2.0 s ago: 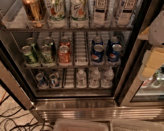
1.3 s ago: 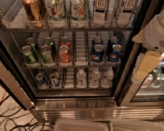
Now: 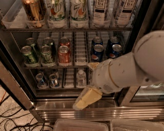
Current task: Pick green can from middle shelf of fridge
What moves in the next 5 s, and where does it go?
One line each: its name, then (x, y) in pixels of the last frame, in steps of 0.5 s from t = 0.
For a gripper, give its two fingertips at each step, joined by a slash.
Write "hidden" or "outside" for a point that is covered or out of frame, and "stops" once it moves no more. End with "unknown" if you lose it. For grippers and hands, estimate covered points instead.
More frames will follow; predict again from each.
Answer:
robot gripper: (76, 108)/(88, 65) (73, 104)/(86, 60) (68, 105)/(84, 63) (63, 104)/(83, 67) (62, 97)/(89, 69) (63, 88)/(93, 65) (60, 89)/(90, 66) (45, 94)/(77, 68) (24, 99)/(58, 69) (23, 92)/(57, 68) (30, 85)/(63, 66)

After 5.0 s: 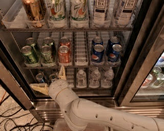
robot gripper: (30, 85)/(63, 66) (30, 84)/(62, 65) (31, 80)/(63, 62) (34, 75)/(61, 60) (41, 69)/(54, 62) (39, 70)/(56, 61) (37, 72)/(58, 60) (42, 68)/(53, 62) (39, 69)/(55, 60) (36, 70)/(58, 58) (38, 67)/(56, 57)

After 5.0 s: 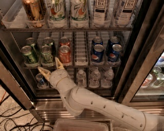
green soda can: (47, 55) (47, 55) (47, 55) (47, 55) (47, 55) (47, 55) (48, 54) (48, 54) (48, 53) (49, 51) (51, 54)
robot gripper: (38, 67)/(56, 57) (39, 66)/(57, 55) (39, 64)/(57, 53) (39, 63)/(56, 53) (39, 62)/(56, 52) (39, 60)/(55, 51) (40, 57)/(55, 49) (40, 57)/(54, 50) (40, 56)/(55, 48) (41, 54)/(56, 46) (43, 57)/(58, 49)

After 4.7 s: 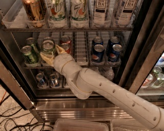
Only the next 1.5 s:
green soda can: (49, 50) (52, 56) (54, 61) (56, 65)
robot gripper: (41, 53)/(56, 45) (44, 60)/(58, 51) (46, 66)/(61, 56) (48, 71)/(63, 60)

